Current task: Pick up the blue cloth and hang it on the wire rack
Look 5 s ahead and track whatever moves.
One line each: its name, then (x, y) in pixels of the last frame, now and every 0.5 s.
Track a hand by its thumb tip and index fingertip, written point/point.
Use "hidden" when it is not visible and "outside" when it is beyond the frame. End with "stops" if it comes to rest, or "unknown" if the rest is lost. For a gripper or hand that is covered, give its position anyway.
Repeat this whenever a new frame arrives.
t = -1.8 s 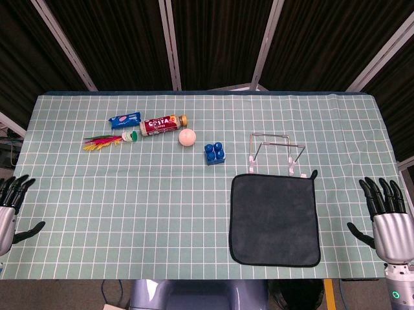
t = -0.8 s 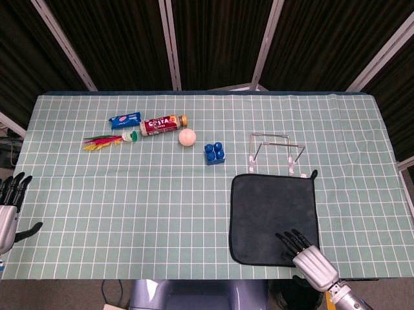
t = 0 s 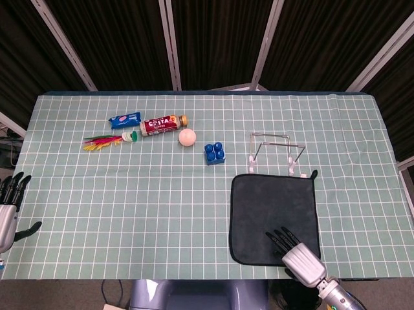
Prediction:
blue and grey cloth: (274, 220) (274, 220) (274, 220) (274, 220) (274, 214) (273, 205) (273, 201) (273, 198) stops
right robot hand: (284, 267)/(276, 253) (283, 263)/(276, 251) (281, 259)/(276, 251) (279, 255)/(275, 249) (276, 232)/(273, 226) (274, 201)/(272, 193) (275, 187)/(273, 179) (277, 176)/(276, 170) (280, 171)/(279, 165) (278, 171)/(279, 166) (280, 176)/(274, 169)

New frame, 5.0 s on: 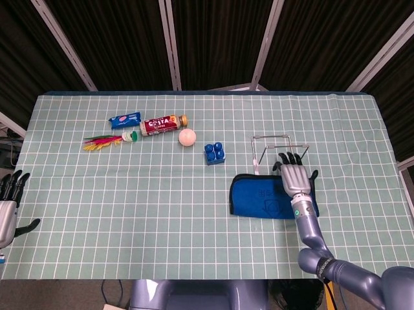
right robot hand: (280, 176)/(274, 169) (277, 194)/(271, 177) (269, 210)/(259, 187) (241, 208)/(227, 194) (231, 206)/(218, 196) (234, 204)/(223, 196) (235, 203)/(225, 195) (234, 203)/(224, 195) (232, 202)/(223, 195) (233, 200)/(227, 195) (235, 198)/(231, 194)

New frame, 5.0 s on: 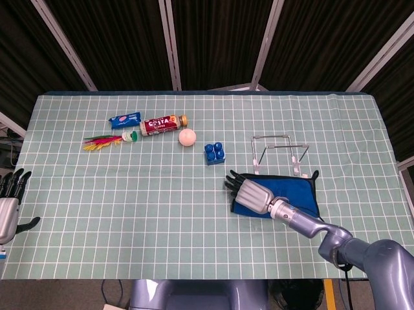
blue and grey cloth: (276, 196) (278, 196) (280, 196) (273, 190) (270, 180) (284, 171) (288, 174) (280, 169) (277, 159) (277, 153) (277, 151)
left robot hand: (39, 218)/(31, 172) (39, 218)/(31, 172) (41, 218)/(32, 172) (40, 221)/(31, 174) (39, 223)/(28, 175) (37, 223)/(25, 175) (37, 223)/(24, 175) (33, 221)/(21, 173) (33, 219)/(20, 171) (33, 218)/(22, 171) (34, 217)/(23, 170)
right robot hand: (235, 198)/(231, 194) (239, 198)/(236, 194) (242, 197)/(239, 193) (257, 180)/(255, 173) (275, 162)/(274, 152) (297, 151)/(298, 142) (306, 154)/(308, 144) (294, 144)/(296, 135) (288, 129)/(291, 121) (288, 121)/(292, 113) (287, 117)/(291, 110)

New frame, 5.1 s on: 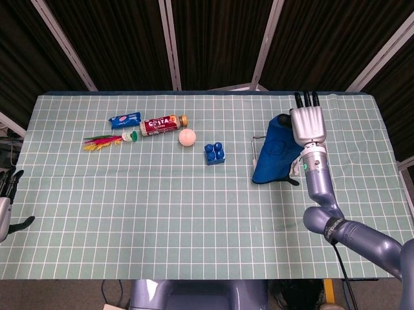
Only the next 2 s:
blue and grey cloth: (278, 151) (277, 149) (278, 148) (279, 161) (279, 161)
right robot hand: (287, 117)/(291, 110) (284, 115)/(288, 109) (283, 113)/(287, 107) (287, 127)/(287, 86) (296, 155)/(295, 107)

